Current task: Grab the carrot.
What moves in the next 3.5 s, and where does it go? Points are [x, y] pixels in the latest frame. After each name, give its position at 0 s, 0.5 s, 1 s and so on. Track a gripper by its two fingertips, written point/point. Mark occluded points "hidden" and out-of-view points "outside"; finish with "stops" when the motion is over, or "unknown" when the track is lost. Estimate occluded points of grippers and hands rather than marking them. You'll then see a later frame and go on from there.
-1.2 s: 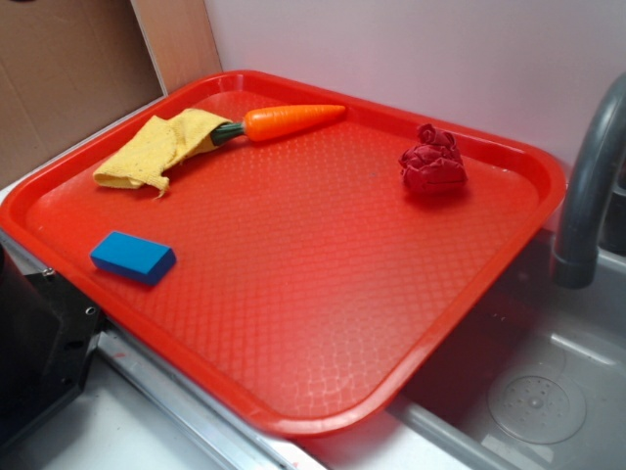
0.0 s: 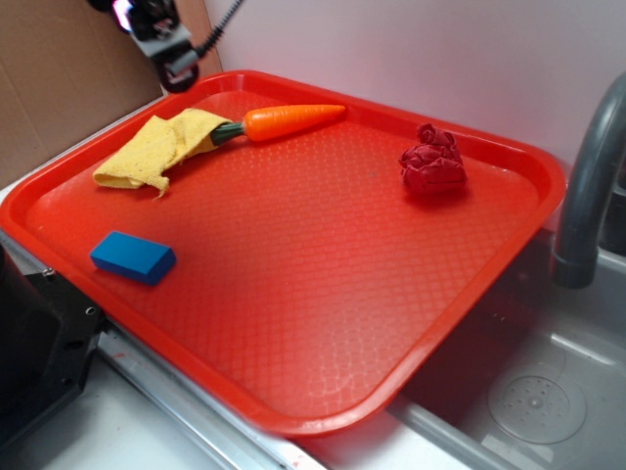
orange toy carrot: [279, 122] [279, 122] [279, 122] [279, 121] [265, 105] [230, 65] [229, 120] [236, 184]
robot's right gripper: [144, 47]/[183, 88] [200, 80]/[231, 120] [234, 109]/[259, 144] [259, 124]/[278, 156] [255, 137]/[272, 160] [223, 97]/[256, 112] [184, 56]/[230, 67] [181, 56]/[234, 68]

